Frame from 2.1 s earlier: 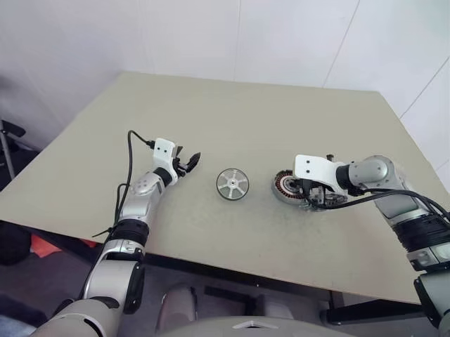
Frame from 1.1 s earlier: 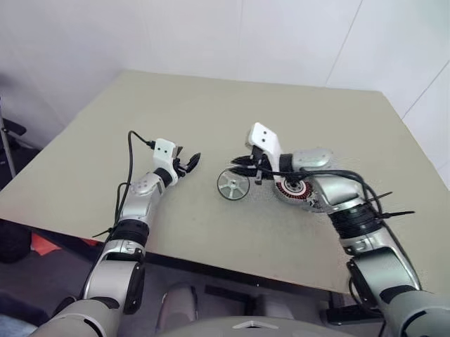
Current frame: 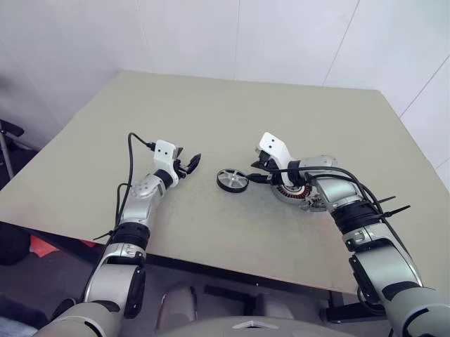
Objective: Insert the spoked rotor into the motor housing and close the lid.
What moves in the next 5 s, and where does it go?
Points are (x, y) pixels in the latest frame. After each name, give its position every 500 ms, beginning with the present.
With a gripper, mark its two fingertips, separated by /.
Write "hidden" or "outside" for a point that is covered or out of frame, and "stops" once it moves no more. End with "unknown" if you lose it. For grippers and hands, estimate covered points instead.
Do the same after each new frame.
spoked rotor: (233, 180) (234, 182) (233, 183) (234, 183) (240, 178) (253, 166) (267, 154) (288, 155) (292, 170) (299, 177) (298, 179)
right gripper: (250, 165)/(245, 176) (245, 169)/(241, 182) (245, 170)/(242, 184) (245, 170)/(242, 184) (250, 166)/(246, 178) (265, 158)/(261, 166) (280, 149)/(276, 154) (301, 150)/(297, 153) (305, 165)/(301, 168) (313, 171)/(309, 175) (312, 173)/(308, 177)

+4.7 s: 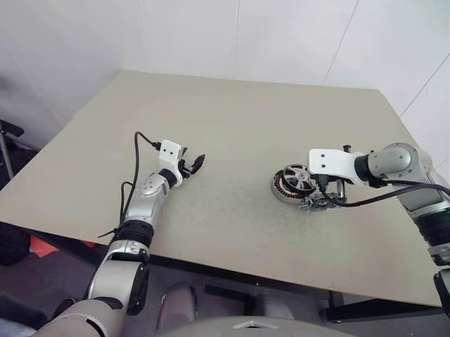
right gripper: (312, 173)/(309, 177) (311, 173)/(308, 176) (308, 171)/(304, 175) (307, 171)/(304, 175) (307, 174)/(304, 179) (307, 175)/(303, 182) (302, 159)/(298, 168) (294, 168)/(290, 176) (285, 158)/(282, 162) (285, 168)/(281, 176) (288, 185)/(283, 199)

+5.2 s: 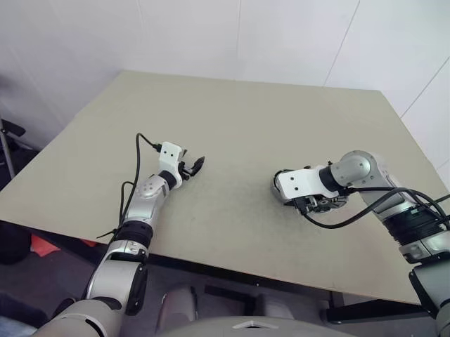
spoked rotor: (292, 184) (290, 183) (279, 179) (271, 179) (257, 180) (246, 180) (240, 182) (235, 183) hidden hidden hidden
round motor housing: (291, 187) (289, 186) (278, 181) (269, 181) (254, 181) (243, 182) (238, 184) (234, 186) stops
grey motor lid: (326, 201) (324, 199) (315, 190) (305, 185) (291, 185) (280, 182) (274, 175) (269, 171) (255, 174) (240, 178) (233, 179)
left gripper: (187, 150)/(205, 157) (188, 150)/(205, 157) (188, 150)/(205, 157) (187, 150)/(204, 157) (186, 151)/(204, 158) (188, 153)/(205, 161) (194, 158)/(209, 167) (198, 162)/(211, 174) (199, 165)/(212, 177) stops
right gripper: (289, 188)/(283, 204) (292, 184)/(286, 202) (293, 175)/(289, 197) (285, 174)/(282, 196) (271, 176)/(269, 198) (271, 172)/(270, 192) (294, 162)/(292, 176) (316, 157)/(314, 166) (283, 163)/(281, 170) (250, 169)/(247, 174) (236, 173)/(232, 177)

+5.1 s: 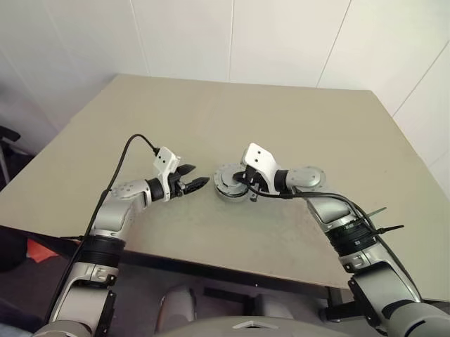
right gripper: (236, 173)/(232, 178) (234, 159)/(223, 178) (232, 166)/(221, 192) (232, 167)/(223, 188) (231, 167)/(223, 188) (229, 165)/(221, 185) (230, 165)/(221, 185) (232, 169)/(225, 191) (234, 171)/(226, 192) stops

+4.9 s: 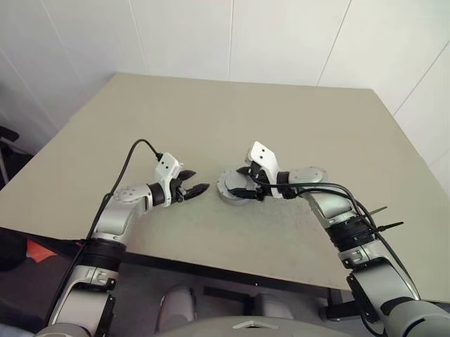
round motor housing: (236, 188) (236, 188) (238, 188) (238, 188) (238, 188) (241, 189) (243, 190) (245, 192) (245, 192) (242, 190) (241, 187)
grey motor lid: (236, 184) (237, 184) (238, 184) (238, 184) (238, 184) (242, 185) (244, 186) (246, 187) (246, 187) (243, 186) (241, 184)
left gripper: (196, 173)/(210, 185) (196, 173)/(210, 185) (212, 164)/(226, 172) (225, 172)/(232, 174) (222, 176)/(229, 178) (225, 180)/(231, 183) (227, 182)/(233, 183) (230, 183)/(235, 183) (229, 184)/(235, 184) (225, 184)/(230, 183) (221, 183)/(226, 183)
right gripper: (236, 171)/(228, 190) (236, 171)/(229, 191) (237, 171)/(229, 191) (237, 171)/(229, 191) (238, 171)/(230, 192) (243, 168)/(233, 191) (255, 174)/(248, 186) (267, 179)/(262, 180) (271, 186)/(262, 180) (248, 193)/(238, 182) (239, 191)/(229, 181)

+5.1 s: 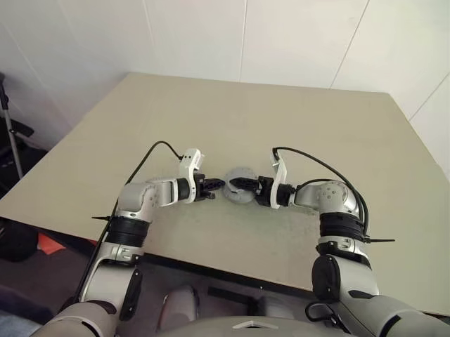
round motor housing: (240, 187) (242, 173) (228, 141) (223, 140) (218, 146) (215, 148) (214, 147) (214, 149) (213, 151) (200, 155) (175, 160)
grey motor lid: (241, 184) (243, 170) (229, 138) (223, 137) (218, 143) (215, 145) (214, 145) (214, 147) (213, 149) (200, 153) (175, 157)
left gripper: (220, 183)/(226, 183) (210, 178)/(216, 176) (189, 144)/(193, 138) (202, 139)/(207, 132) (214, 140)/(219, 129) (213, 137)/(218, 123) (210, 136)/(213, 123) (209, 137)/(212, 127) (208, 140)/(210, 130) (196, 145)/(197, 137) (170, 151)/(169, 143)
right gripper: (238, 190)/(229, 181) (240, 175)/(232, 166) (226, 142)/(218, 133) (220, 142)/(212, 133) (216, 148)/(207, 139) (213, 150)/(204, 142) (212, 150)/(203, 141) (214, 151)/(205, 140) (218, 152)/(207, 139) (223, 148)/(211, 138) (224, 145)/(214, 138)

